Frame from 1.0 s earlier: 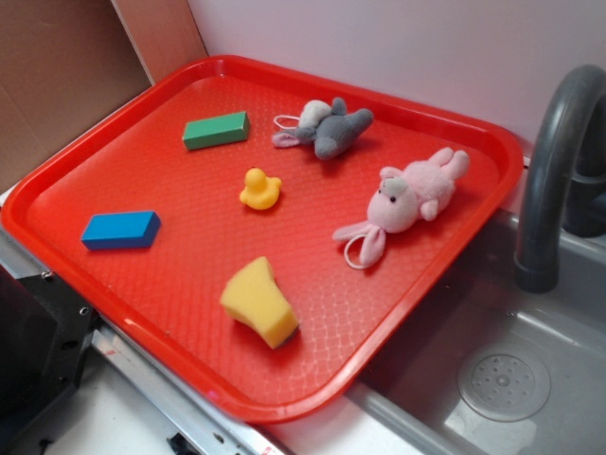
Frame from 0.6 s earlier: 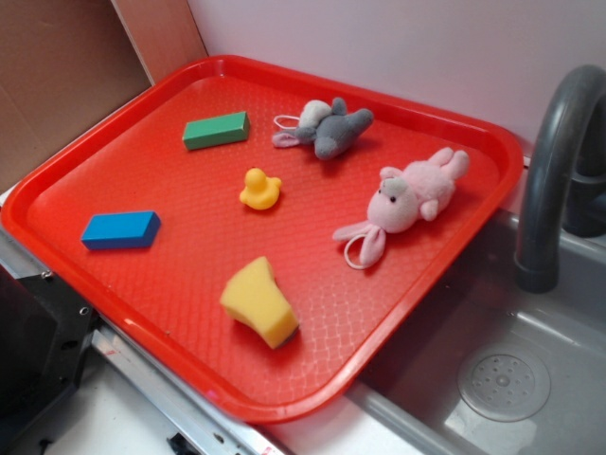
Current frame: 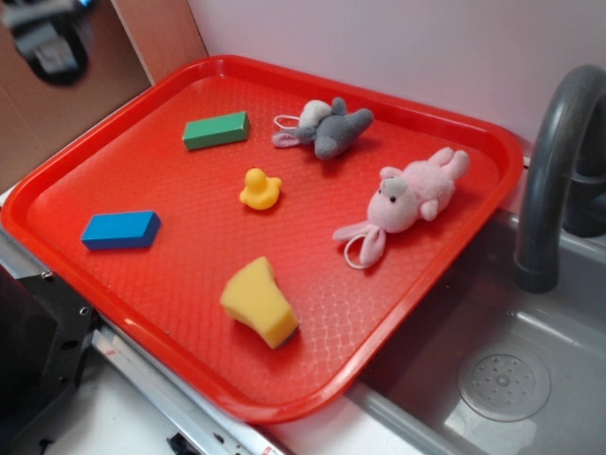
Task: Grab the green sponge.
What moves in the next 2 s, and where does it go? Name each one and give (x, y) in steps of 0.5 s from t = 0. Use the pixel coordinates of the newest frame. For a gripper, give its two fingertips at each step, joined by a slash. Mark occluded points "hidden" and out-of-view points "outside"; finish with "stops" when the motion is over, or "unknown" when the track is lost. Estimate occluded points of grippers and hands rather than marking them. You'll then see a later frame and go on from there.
robot's right gripper: (95, 28)/(82, 80) (179, 159)/(116, 242) (237, 218)/(172, 288) (278, 278)/(213, 340) (295, 304)/(247, 358)

